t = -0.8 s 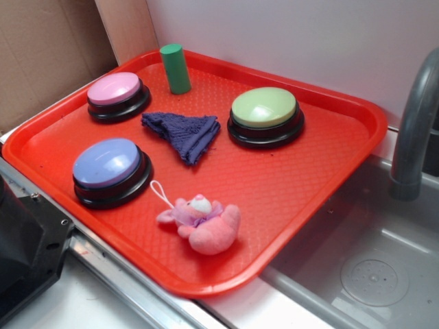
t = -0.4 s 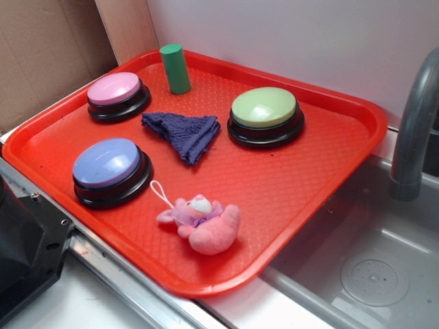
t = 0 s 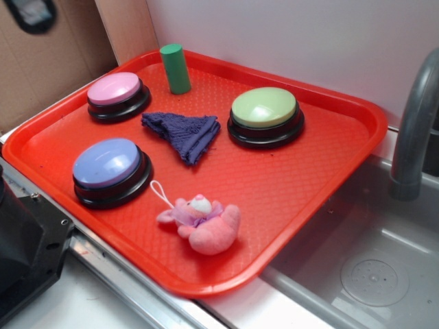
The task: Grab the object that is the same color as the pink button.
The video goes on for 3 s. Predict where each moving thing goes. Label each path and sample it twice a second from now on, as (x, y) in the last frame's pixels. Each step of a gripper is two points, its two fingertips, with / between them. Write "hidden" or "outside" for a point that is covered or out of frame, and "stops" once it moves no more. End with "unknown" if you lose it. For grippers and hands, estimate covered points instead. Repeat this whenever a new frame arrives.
pink plush bunny: (204, 225) (204, 225) (204, 225) (204, 225) (201, 226) (178, 193) (93, 58)
robot's right gripper: outside/(58, 29) (155, 72)/(128, 121) (228, 169)/(176, 205) (225, 220)/(169, 254) (215, 230)/(171, 265) (191, 205)/(168, 238) (109, 60)/(110, 86)

